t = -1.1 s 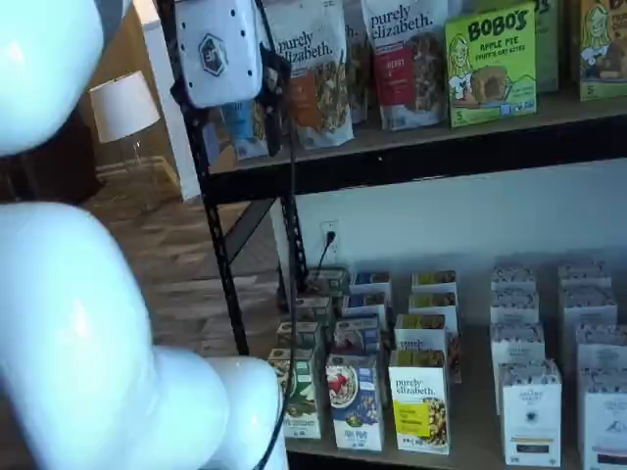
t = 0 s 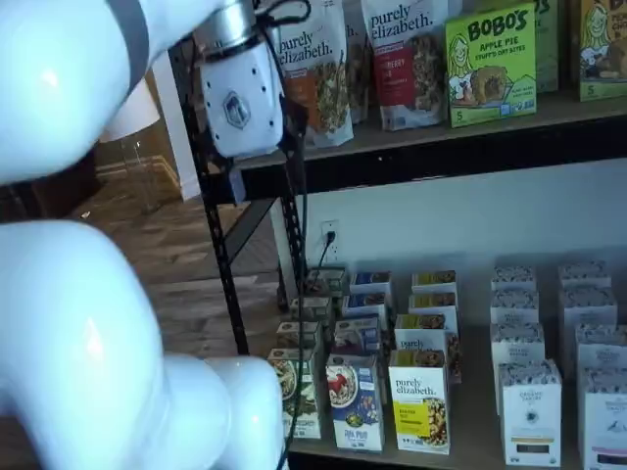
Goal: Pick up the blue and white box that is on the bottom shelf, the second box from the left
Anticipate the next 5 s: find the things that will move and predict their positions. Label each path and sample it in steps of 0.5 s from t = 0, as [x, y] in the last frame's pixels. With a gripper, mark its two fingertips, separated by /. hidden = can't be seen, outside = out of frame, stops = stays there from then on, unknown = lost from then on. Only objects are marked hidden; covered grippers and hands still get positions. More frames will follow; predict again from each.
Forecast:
gripper: [242, 197]/[295, 187] [251, 233]/[302, 229] [250, 265]/[299, 264] [250, 287]/[296, 287] [253, 311]/[298, 312] [262, 323]/[305, 324] [269, 326]/[312, 326] [277, 338]/[319, 338] [278, 357]/[319, 359] [281, 362]/[322, 363] [286, 375]/[326, 375]

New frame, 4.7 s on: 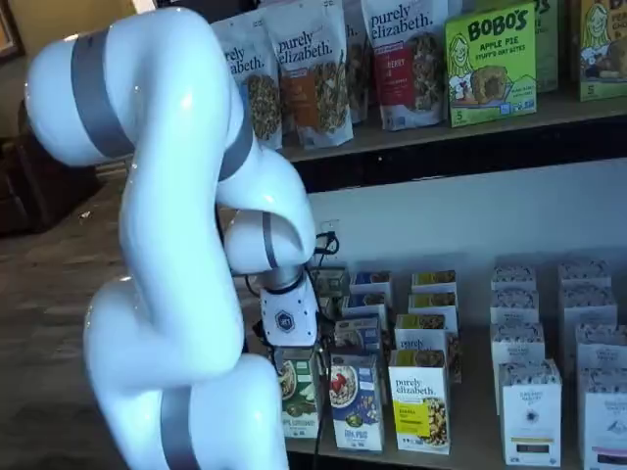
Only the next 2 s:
gripper: [284, 367]/[324, 367] [289, 377]/[328, 377] [296, 367]/[333, 367] [307, 365]/[343, 365] [316, 373]/[352, 374]

